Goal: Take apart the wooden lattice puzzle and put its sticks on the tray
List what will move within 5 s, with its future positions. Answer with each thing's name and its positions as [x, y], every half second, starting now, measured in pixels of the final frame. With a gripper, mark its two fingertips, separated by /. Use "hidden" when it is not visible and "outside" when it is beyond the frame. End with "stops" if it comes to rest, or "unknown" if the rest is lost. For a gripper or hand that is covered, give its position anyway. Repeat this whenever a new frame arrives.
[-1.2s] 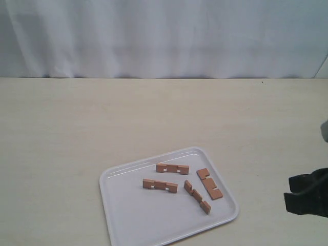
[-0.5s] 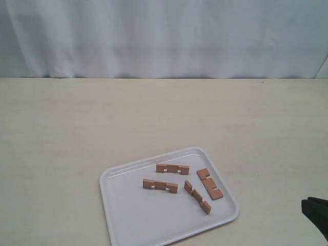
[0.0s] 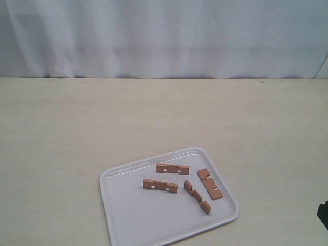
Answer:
robot's right gripper: [326, 211]/outside outside outside outside outside outside outside stops

